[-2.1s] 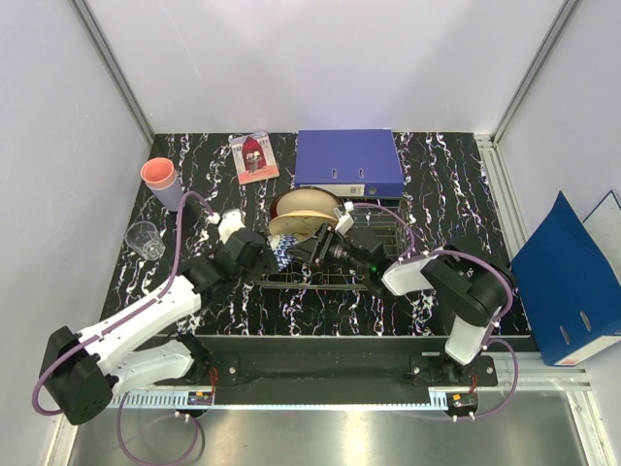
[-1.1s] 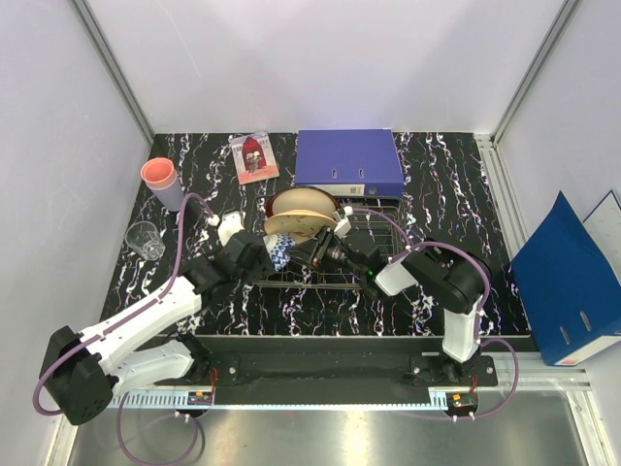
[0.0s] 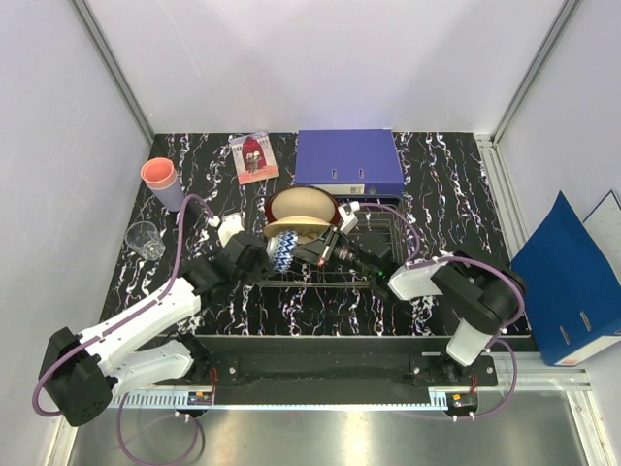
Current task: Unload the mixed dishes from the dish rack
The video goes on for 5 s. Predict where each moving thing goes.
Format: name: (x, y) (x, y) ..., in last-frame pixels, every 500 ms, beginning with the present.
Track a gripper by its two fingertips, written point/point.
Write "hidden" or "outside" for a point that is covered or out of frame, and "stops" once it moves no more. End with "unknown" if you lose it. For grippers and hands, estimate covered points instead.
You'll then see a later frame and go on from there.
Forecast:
blue and orange patterned bowl: (281, 251) (290, 256) (302, 259) (320, 261) (339, 256) (371, 249) (375, 248) (374, 247) (372, 246) (370, 237) (373, 226)
robot's left gripper: (248, 271)/(269, 264) (248, 269)/(270, 263) (248, 268)/(270, 261) (249, 267)/(270, 261) (248, 263)/(270, 257) (250, 263)/(271, 257) (250, 263)/(272, 257) (251, 264)/(272, 257) (251, 264)/(272, 258) (252, 264)/(273, 258) (254, 250)/(281, 244)
robot's right gripper: (292, 251)/(292, 251) (300, 255)/(300, 255) (310, 261)/(310, 261) (317, 260)/(317, 260) (331, 246)/(331, 246) (335, 256)/(335, 256) (361, 245)/(377, 244) (383, 241)/(408, 247) (377, 247)/(395, 252) (387, 251)/(387, 251) (401, 226)/(401, 226)

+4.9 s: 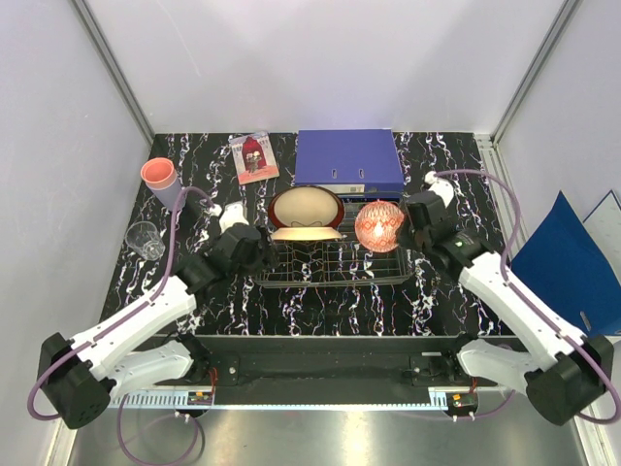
blue and orange patterned bowl: (380, 226) (349, 226) (333, 221) (322, 220) (291, 214) (215, 206) stops
robot's left gripper: (251, 259)/(276, 253) (278, 209)/(308, 206) (296, 212)/(323, 211) (306, 217)/(306, 217) (267, 212)/(268, 212) (187, 217)/(187, 217) (199, 218)/(200, 217) (204, 215)/(205, 215) (198, 218)/(212, 204) (196, 192)/(219, 172) (241, 212)/(271, 205)
robot's right gripper: (400, 233)/(400, 233) (371, 225)/(371, 225) (353, 220)/(353, 220) (344, 218)/(344, 218) (318, 207)/(349, 205) (350, 215)/(383, 215) (363, 224)/(397, 223) (363, 226)/(397, 225) (361, 226)/(395, 225) (361, 225)/(394, 224) (343, 239)/(371, 224)

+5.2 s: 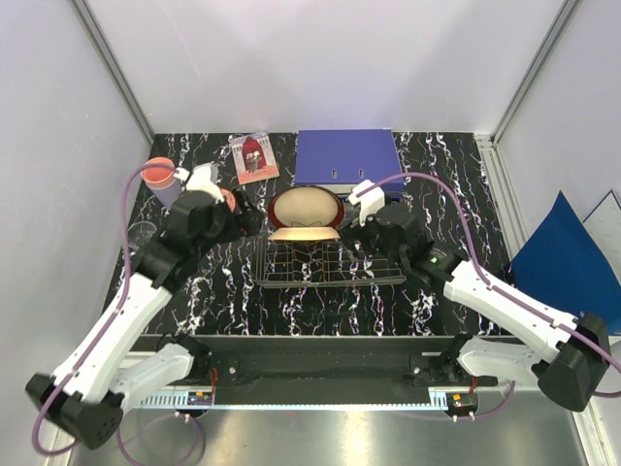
cream floral plate: (306, 234) (306, 234) (304, 230) (303, 228) (314, 225) (325, 218) (328, 202) (332, 192) (343, 183) (344, 173) (334, 176)
red-rimmed plate: (306, 209) (306, 209) (304, 209) (305, 210) (312, 213) (327, 221) stops
wire dish rack: (331, 244) (331, 244) (330, 244) (330, 245) (334, 249) (345, 258) stops
robot's left gripper: (232, 221)/(262, 214) (226, 228)/(256, 221) (226, 235)/(256, 228) (227, 235)/(257, 228) (228, 236)/(258, 229) (229, 237)/(260, 230) (231, 235)/(261, 228) (234, 222)/(264, 215) (241, 202)/(269, 193) (277, 179)/(293, 174) (297, 179)/(304, 174)
robot's right gripper: (343, 238)/(369, 219) (326, 247)/(344, 222) (317, 234)/(324, 222) (322, 219)/(324, 216) (330, 216)/(332, 213) (336, 205)/(338, 203) (337, 187)/(338, 185) (350, 173)/(351, 172) (386, 158)/(388, 158) (375, 166)/(376, 166) (367, 164)/(367, 164)

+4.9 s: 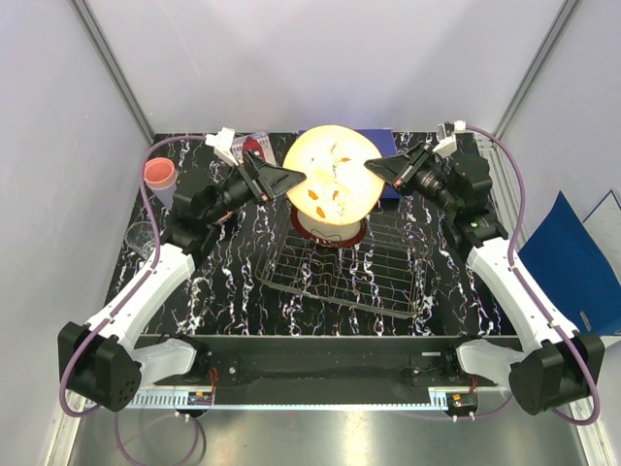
cream floral plate: (334, 175) (337, 184) (347, 192) (347, 184) (347, 179) (350, 179) (375, 177) (448, 147) (444, 169) (440, 174) (437, 173)
robot's left gripper: (296, 179)/(304, 174) (306, 184)/(306, 184) (315, 187)/(315, 186) (316, 180)/(316, 180) (315, 176)/(315, 176) (317, 176)/(317, 176) (242, 148)/(253, 130) (239, 178)/(253, 159) (245, 210)/(261, 190) (246, 218)/(262, 198) (248, 223)/(264, 203)
robot's right gripper: (367, 163)/(368, 163) (369, 172)/(370, 172) (370, 169)/(381, 179) (387, 176)/(405, 188) (377, 182)/(393, 194) (377, 181)/(377, 181) (411, 176)/(411, 176) (470, 163)/(470, 163) (464, 185)/(464, 185) (459, 187)/(459, 187) (454, 178)/(458, 190)

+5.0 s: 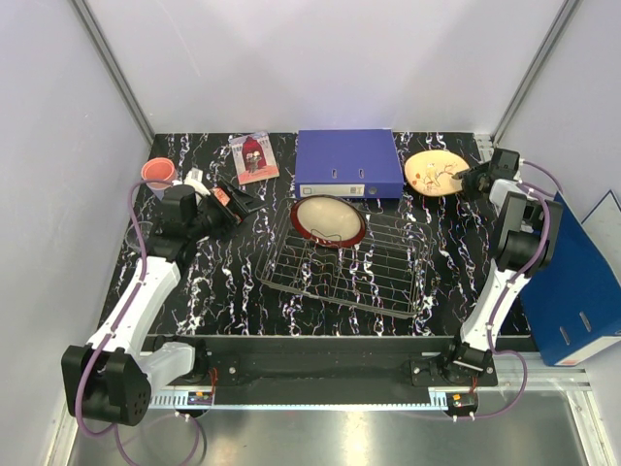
red-rimmed plate: (328, 221) (328, 221) (328, 221) (328, 221) (328, 221) (328, 221) (328, 221) (330, 221) (334, 221) (327, 215) (319, 193)
wire dish rack: (345, 258) (345, 258) (345, 258) (345, 258) (345, 258) (345, 258) (345, 258) (348, 258) (355, 255) (352, 248) (351, 245)
robot's left gripper: (248, 223)/(264, 203) (248, 224)/(265, 204) (249, 227)/(265, 207) (249, 227)/(265, 208) (248, 219)/(267, 204) (284, 182)/(311, 196) (307, 189)/(319, 214) (320, 200)/(321, 205) (320, 200)/(322, 205) (315, 194)/(317, 199) (314, 169)/(316, 174)
robot's right gripper: (454, 178)/(458, 190) (451, 176)/(455, 193) (452, 181)/(456, 199) (424, 139)/(425, 155) (376, 113)/(382, 124) (379, 150)/(393, 154) (385, 183)/(399, 186) (385, 192)/(397, 195) stops

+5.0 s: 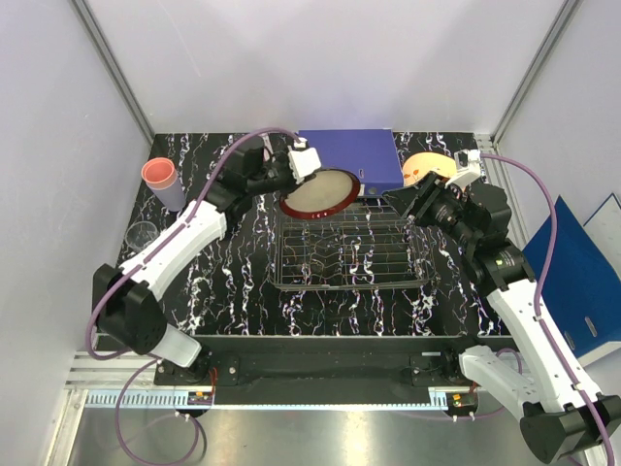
red-rimmed plate: (319, 193) (321, 172) (329, 176) (335, 178) (345, 190) (360, 191) (425, 138) (448, 152) (443, 164) (439, 171) (436, 173)
robot's left gripper: (314, 169)/(316, 174) (300, 144)/(304, 146) (292, 165)/(294, 163) (302, 164)/(303, 162) (313, 173)/(315, 171) (288, 165)/(304, 156) (261, 185)/(279, 173) (261, 218)/(279, 206) (261, 215)/(278, 203) (263, 217)/(279, 204) (264, 219)/(281, 206)
robot's right gripper: (384, 193)/(396, 197) (392, 191)/(404, 195) (393, 187)/(405, 193) (374, 184)/(386, 192) (366, 183)/(367, 185) (377, 195)/(381, 197) (444, 143)/(446, 147) (465, 156)/(466, 161) (458, 170)/(459, 175) (452, 180)/(453, 184) (449, 178)/(449, 182)

